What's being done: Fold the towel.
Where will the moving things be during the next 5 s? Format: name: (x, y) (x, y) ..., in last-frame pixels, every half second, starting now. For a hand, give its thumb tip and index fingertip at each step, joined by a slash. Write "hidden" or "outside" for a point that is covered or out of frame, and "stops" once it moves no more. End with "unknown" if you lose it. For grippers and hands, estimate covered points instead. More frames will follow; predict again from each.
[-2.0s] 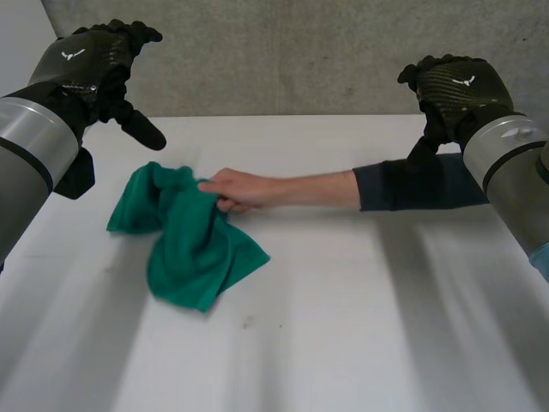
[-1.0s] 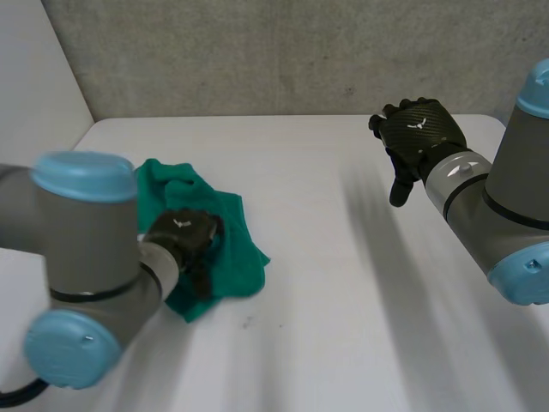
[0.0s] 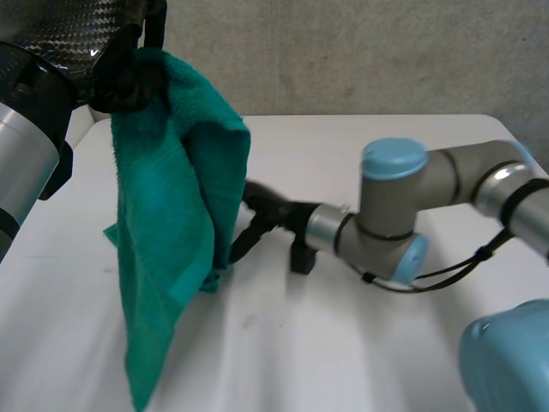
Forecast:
green towel: (174, 202) (223, 182) (251, 222) (264, 249) (274, 241) (282, 232) (274, 219) (288, 78) (294, 115) (296, 206) (296, 206)
left robot hand: (153, 86)/(154, 58) (151, 91)/(152, 65) (169, 186)/(173, 157) (182, 255)/(187, 221) (183, 265)/(184, 229) (180, 257)/(179, 220) (159, 174)/(161, 145) (89, 40)/(97, 26) (103, 135)/(118, 98) (140, 290)/(165, 220) (149, 283)/(172, 221)
right robot hand: (232, 258)/(236, 191) (331, 147)/(325, 107) (367, 178)/(353, 150) (382, 218)/(366, 192) (411, 200)/(397, 176) (437, 178)/(425, 155) (455, 138)/(445, 117) outside outside (435, 248)/(419, 215) (435, 251)/(418, 218)

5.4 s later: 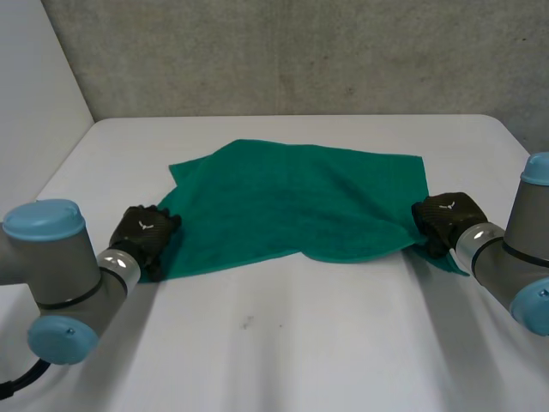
green towel: (296, 206) (296, 206) (296, 206) (296, 206) (296, 206) (296, 206) (297, 206) (297, 205) (314, 238) (315, 231) (317, 228)
left robot hand: (157, 277)/(178, 221) (161, 273)/(177, 220) (163, 270)/(175, 219) (161, 266)/(173, 218) (158, 263)/(170, 216) (152, 256)/(163, 214) (140, 245)/(151, 211) (128, 234)/(139, 209) (115, 276)/(134, 244) (155, 226)/(173, 177) (169, 216)/(188, 156)
right robot hand: (435, 253)/(418, 220) (434, 254)/(417, 220) (434, 254)/(416, 220) (434, 255)/(416, 220) (434, 255)/(416, 220) (438, 255)/(419, 220) (446, 251)/(426, 218) (455, 248)/(433, 215) (509, 284)/(464, 243) (463, 227)/(441, 193) (456, 223)/(443, 184)

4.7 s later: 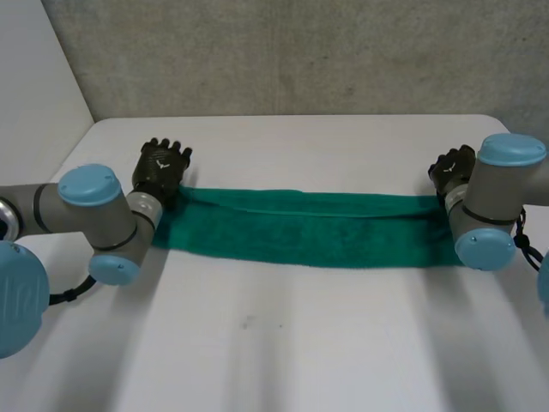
green towel: (316, 228) (319, 228) (322, 228) (322, 228) (322, 228) (376, 233) (343, 230) (311, 236) (306, 236) (288, 238) (280, 243)
left robot hand: (172, 206)/(189, 151) (168, 222)/(188, 159) (164, 238)/(187, 167) (163, 243)/(186, 171) (163, 248)/(187, 176) (163, 248)/(187, 176) (163, 244)/(187, 170) (186, 232)/(210, 158) (240, 241)/(256, 170) (223, 250)/(235, 176) (242, 242)/(249, 170)
right robot hand: (444, 204)/(432, 173) (464, 235)/(451, 192) (484, 266)/(469, 211) outside (479, 265)/(466, 223) (547, 230)/(547, 215) (371, 177)/(343, 139) (287, 239)/(262, 200) (380, 254)/(367, 218) (322, 223)/(299, 170) (306, 246)/(289, 180)

